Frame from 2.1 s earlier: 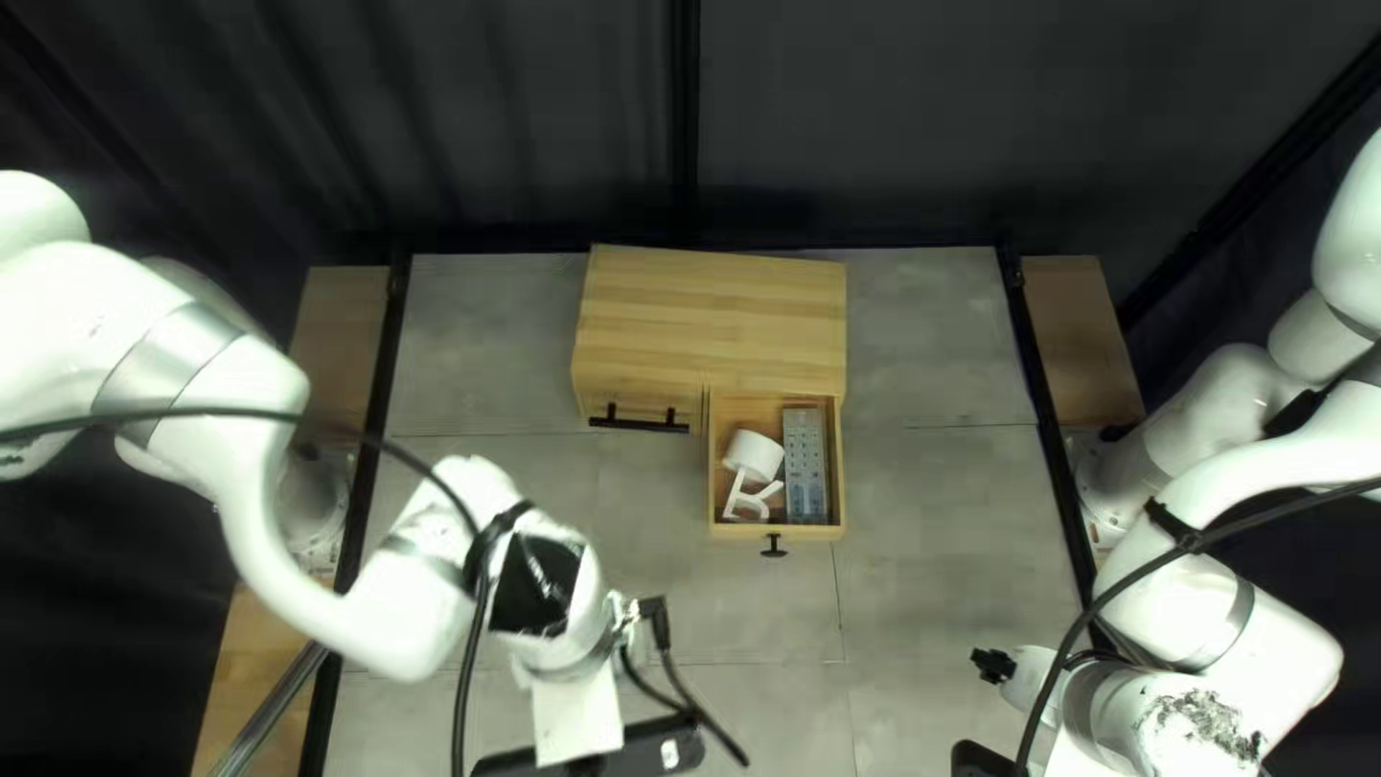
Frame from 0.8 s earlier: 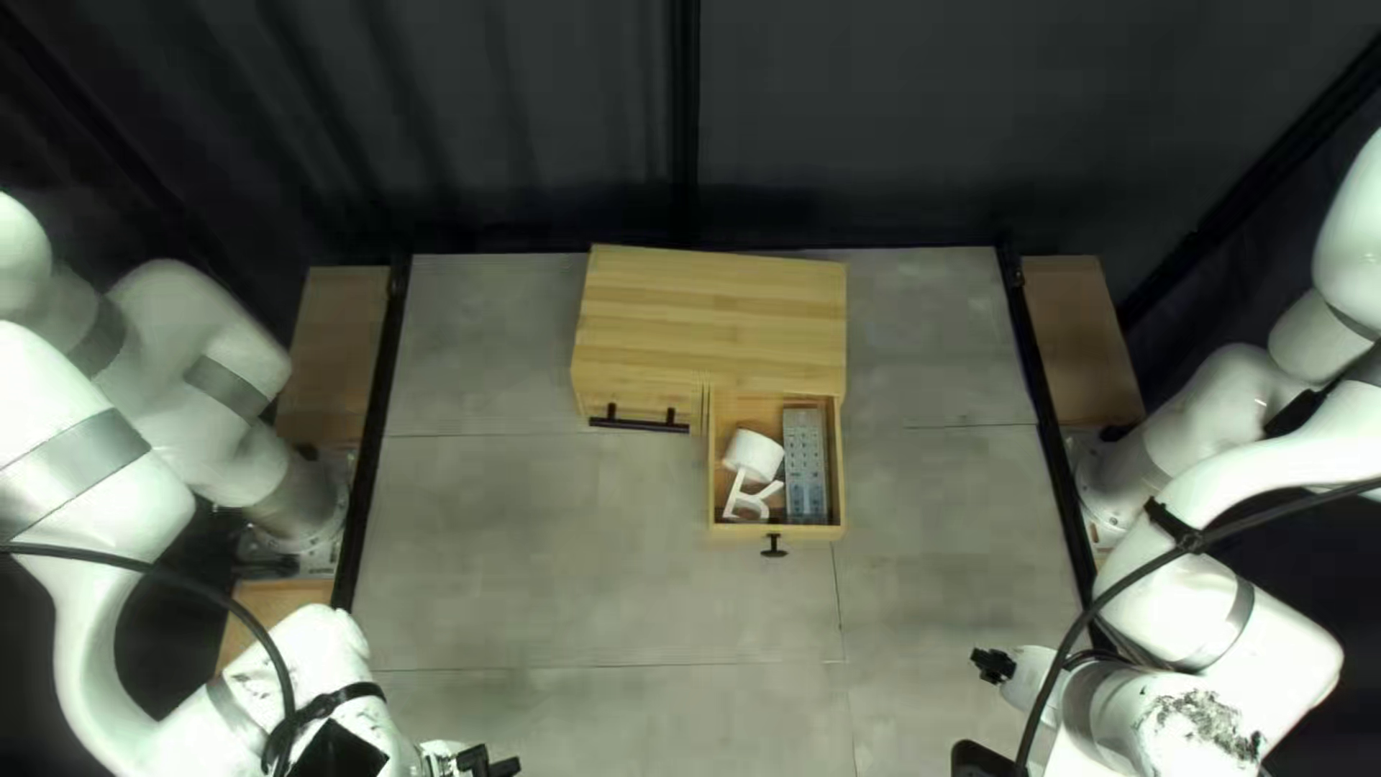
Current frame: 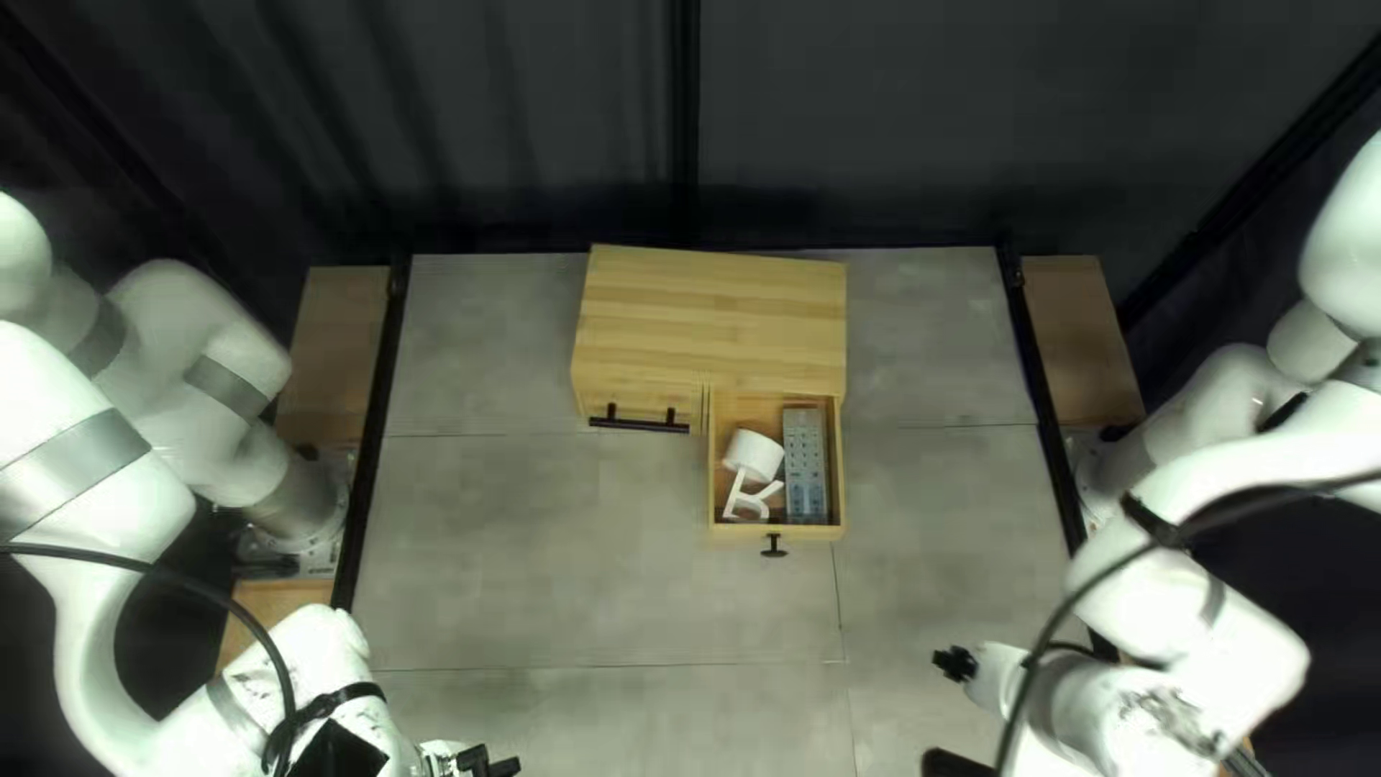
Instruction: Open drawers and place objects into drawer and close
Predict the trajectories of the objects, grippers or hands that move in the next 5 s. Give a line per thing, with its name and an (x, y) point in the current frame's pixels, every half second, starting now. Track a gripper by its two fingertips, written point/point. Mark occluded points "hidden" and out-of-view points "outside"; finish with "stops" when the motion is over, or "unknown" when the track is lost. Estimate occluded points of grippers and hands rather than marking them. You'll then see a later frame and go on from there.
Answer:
right gripper: (956, 650)/(1040, 676) (866, 624)/(955, 641) (795, 624)/(886, 631) (754, 622)/(844, 624) (757, 609)/(848, 611) (759, 615)/(846, 604) (750, 598)/(835, 584) (742, 582)/(827, 575) (736, 574)/(823, 574) (734, 571)/(820, 574) (734, 560)/(820, 564)

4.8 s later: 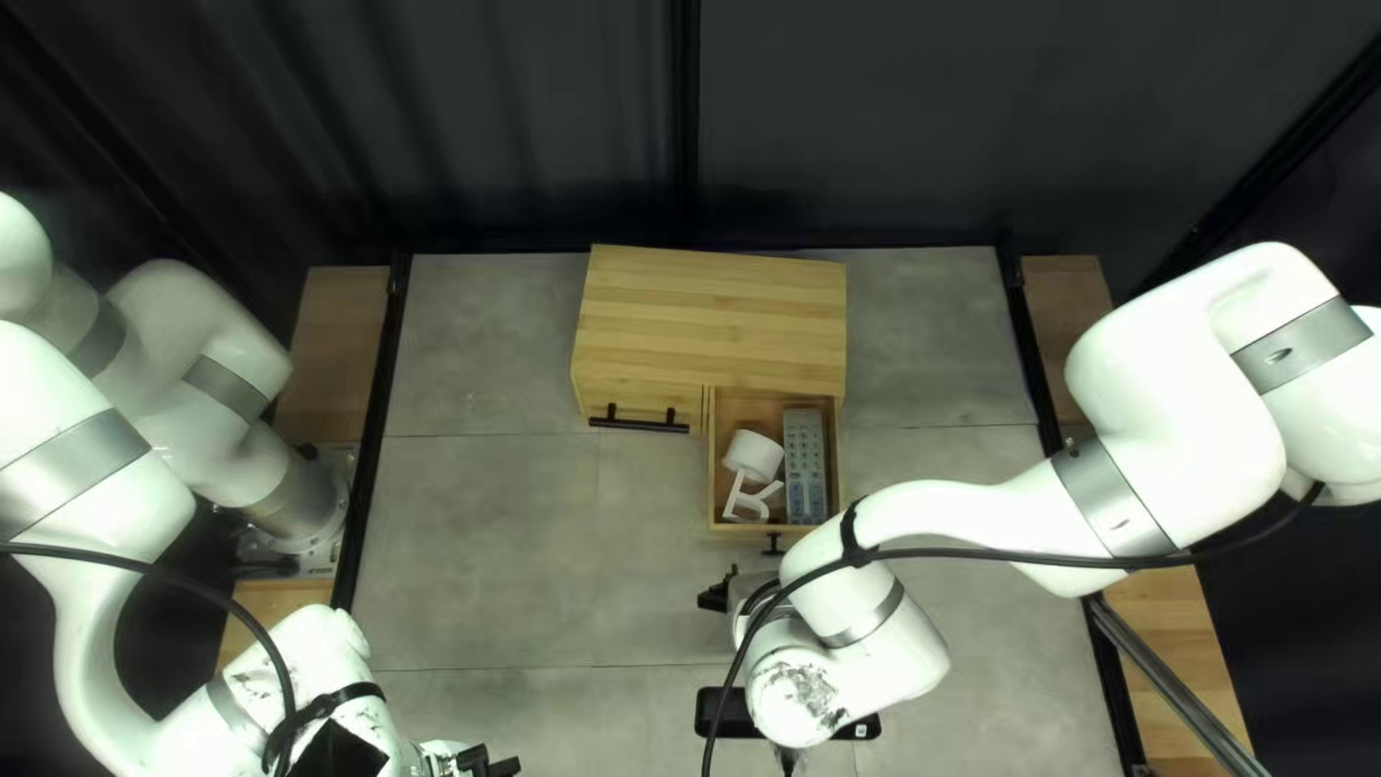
wooden drawer with black knob: (777, 466) (777, 466) (777, 466) (777, 463) (777, 459) (777, 451) (776, 446) stops
right gripper: (734, 566)/(820, 570) (734, 550)/(820, 555) (733, 539)/(820, 543) (732, 534)/(818, 539) (732, 528)/(818, 532) (732, 520)/(818, 524) (731, 515)/(817, 520) (730, 511)/(816, 517) (729, 508)/(816, 515) (730, 514)/(816, 520) (731, 519)/(817, 526)

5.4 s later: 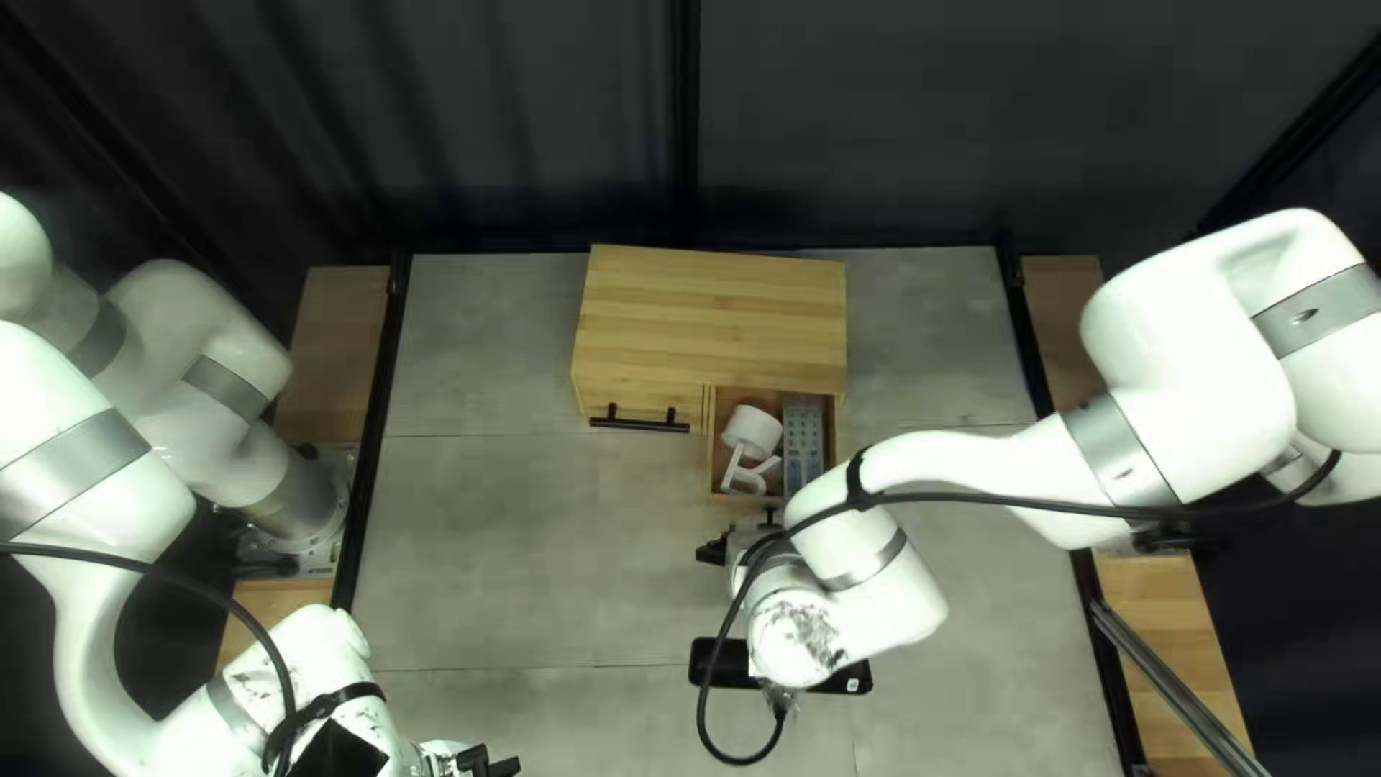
right gripper: (732, 524)/(818, 531) (735, 519)/(821, 524) (736, 507)/(822, 511) (734, 497)/(820, 501) stops

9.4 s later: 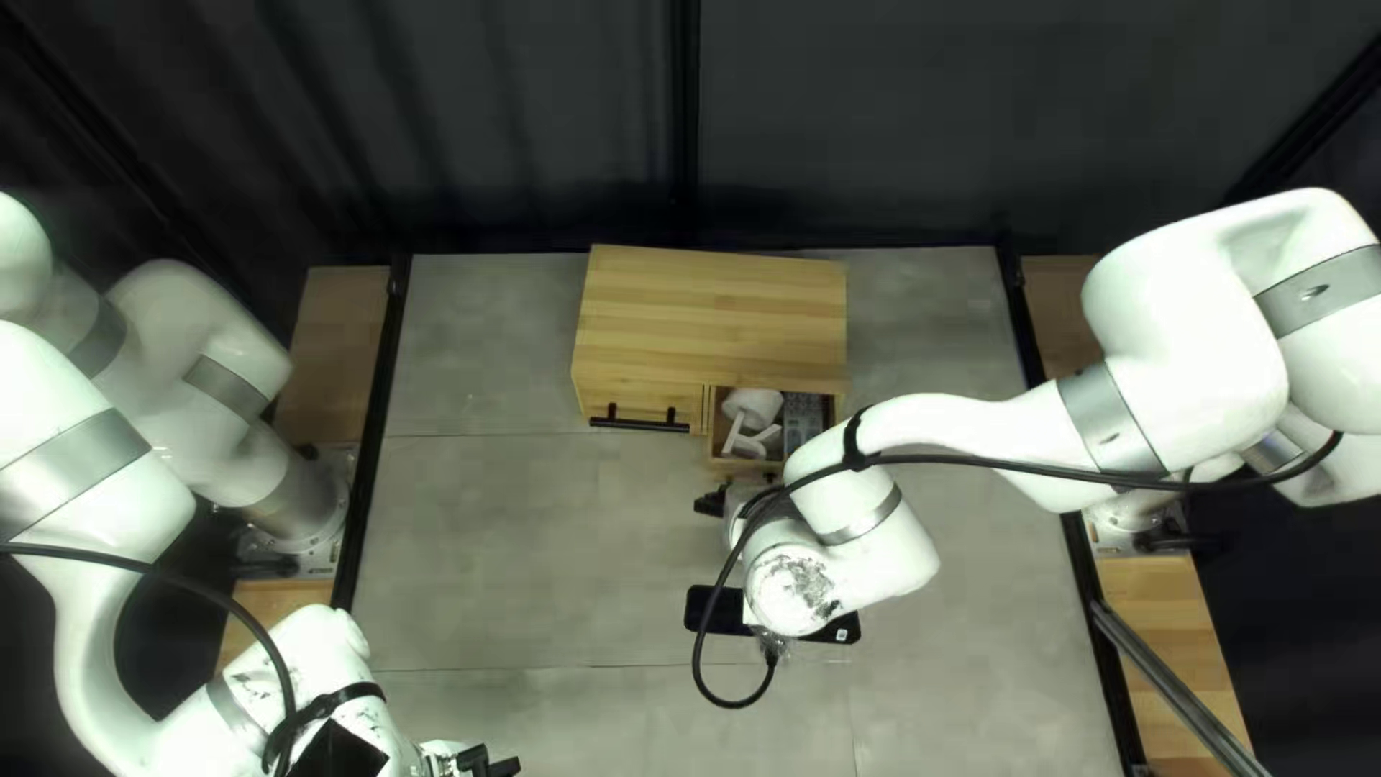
wooden drawer with black knob: (775, 404) (775, 402) (775, 397) (775, 388) (775, 380) (775, 369) (775, 356) (775, 344) stops
white lint roller: (751, 414) (751, 412) (751, 408) (751, 399) (751, 390) (751, 380) (751, 367) hidden hidden hidden hidden
gray remote control: (803, 414) (803, 412) (803, 408) (803, 399) (803, 390) (803, 380) (803, 367) hidden hidden hidden hidden
right gripper: (729, 477)/(816, 488) (729, 471)/(816, 480) (732, 464)/(818, 473) (733, 455)/(820, 464) (734, 445)/(820, 454) (732, 432)/(818, 441) (733, 417)/(820, 426) (734, 402)/(820, 410) (734, 392)/(820, 401) (739, 418)/(826, 428) (748, 465)/(836, 476)

